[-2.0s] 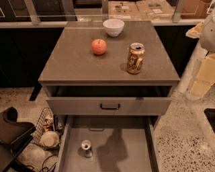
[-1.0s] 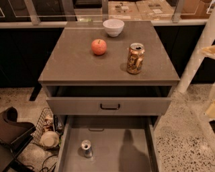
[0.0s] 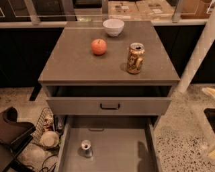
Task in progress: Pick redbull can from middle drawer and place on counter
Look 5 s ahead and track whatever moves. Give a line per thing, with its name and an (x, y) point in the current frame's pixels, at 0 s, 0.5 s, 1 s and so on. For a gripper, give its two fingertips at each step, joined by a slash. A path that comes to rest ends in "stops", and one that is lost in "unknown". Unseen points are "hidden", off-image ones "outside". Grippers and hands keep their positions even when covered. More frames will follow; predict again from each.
robot gripper: (202, 90)/(202, 156) (198, 101)/(193, 166) (189, 110)/(181, 171) (185, 113)/(177, 171) (181, 116)/(173, 171) (174, 122)/(167, 171) (163, 128)/(155, 171) (151, 130)/(141, 171) (139, 133)/(129, 171) (130, 134)/(121, 171) (124, 132)/(114, 171)

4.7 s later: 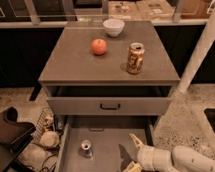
robot gripper: (130, 134)/(121, 171) (121, 131)/(110, 170) (113, 130)/(103, 169) (107, 129)/(97, 168) (101, 129)/(92, 168) (96, 130)/(87, 168) (92, 131)/(84, 168) (90, 133)/(81, 167) (85, 139)/(79, 160) (81, 143)/(79, 155) (81, 144)/(78, 155)

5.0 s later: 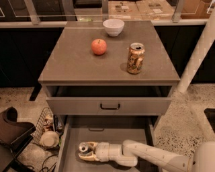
blue and silver Red Bull can: (85, 150) (85, 151) (82, 152) (79, 153) (76, 154) (70, 148) (65, 139) (63, 129) (63, 121) (61, 114) (59, 103)
robot gripper: (81, 144)/(78, 155) (80, 144)/(78, 155) (77, 144)/(74, 156) (73, 145)/(70, 158) (69, 145)/(66, 159) (63, 138)/(60, 153) (59, 128)/(53, 145) (58, 116)/(50, 133) (57, 108)/(49, 124) (57, 101)/(47, 116) (56, 91)/(46, 103)

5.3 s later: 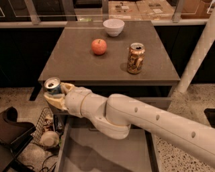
blue and silver Red Bull can: (58, 95) (52, 84) (49, 70) (50, 58) (52, 50) (56, 47) (59, 47) (62, 49) (65, 50) (64, 50) (63, 50)
robot gripper: (54, 84)/(44, 94) (49, 72)/(38, 83) (46, 58)/(35, 69) (48, 47)/(36, 57) (50, 40)/(40, 48) (54, 38)/(44, 46) (57, 38)/(48, 46) (60, 39)/(51, 47) (63, 41)/(54, 48) (62, 41)/(53, 49) (61, 41)/(51, 51)

